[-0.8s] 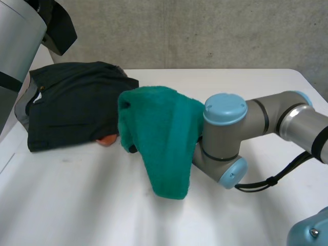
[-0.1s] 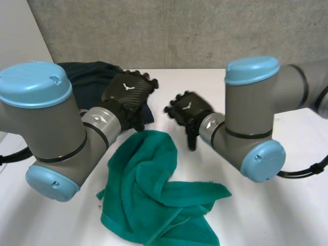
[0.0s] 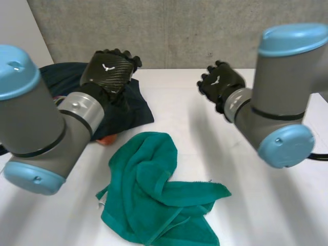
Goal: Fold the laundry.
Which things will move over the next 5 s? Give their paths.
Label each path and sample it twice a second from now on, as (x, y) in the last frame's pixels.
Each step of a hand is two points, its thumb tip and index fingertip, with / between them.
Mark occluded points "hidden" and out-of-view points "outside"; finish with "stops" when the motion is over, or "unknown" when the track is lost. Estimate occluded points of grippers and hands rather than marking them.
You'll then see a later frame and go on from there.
green towel: (157, 193) (159, 194) (163, 143) (184, 97) (201, 129) (182, 86) (184, 100) (195, 131) (195, 131) (198, 129) (188, 131)
left robot hand: (122, 100)/(139, 64) (118, 160)/(133, 130) (111, 138)/(121, 116) (114, 90)/(122, 72) (125, 129)/(137, 107) (116, 77)/(127, 53) (121, 107)/(133, 83) (126, 158)/(139, 134) (119, 160)/(128, 136) (119, 154)/(126, 135) (101, 105)/(107, 90)
right robot hand: (218, 110)/(199, 87) (199, 165)/(182, 145) (211, 142)/(198, 124) (254, 94)/(236, 68) (261, 120)/(236, 88) (254, 56)/(241, 36) (249, 90)/(233, 63) (252, 148)/(232, 116) (266, 142)/(254, 126) (286, 122)/(279, 114) outside

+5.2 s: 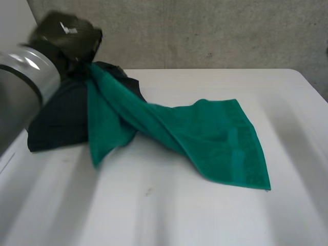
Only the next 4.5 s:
green towel: (180, 133) (181, 135) (179, 134) (177, 131) (197, 138) (212, 52) (213, 107) (208, 131) (203, 135) (201, 135)
dark trousers: (82, 106) (82, 106) (82, 106) (82, 106) (82, 106) (82, 106) (82, 106) (81, 105) (70, 102) (52, 97)
orange cloth: hidden (106, 137) hidden (106, 137) (106, 137) (106, 137) (106, 137) (106, 137) (90, 130) (66, 119)
beige patterned garment: (114, 78) (114, 78) (114, 78) (114, 78) (114, 78) (114, 78) (114, 78) (114, 78) (106, 79) (94, 79)
left robot hand: (87, 76)/(94, 60) (100, 77)/(109, 60) (95, 76)/(103, 61) (92, 89)/(100, 74) (107, 109)/(115, 96) (108, 50)/(115, 32) (132, 136)/(140, 120) (114, 137)/(125, 118) (84, 117)/(93, 97) (66, 113)/(72, 97)
right robot hand: outside (251, 175)/(233, 144) (245, 181)/(228, 154) (260, 151)/(248, 136) (294, 129)/(281, 119) (320, 37)/(315, 27) (306, 119)/(300, 108) (297, 151)/(289, 140) (294, 157)/(285, 145) (294, 159)/(285, 147)

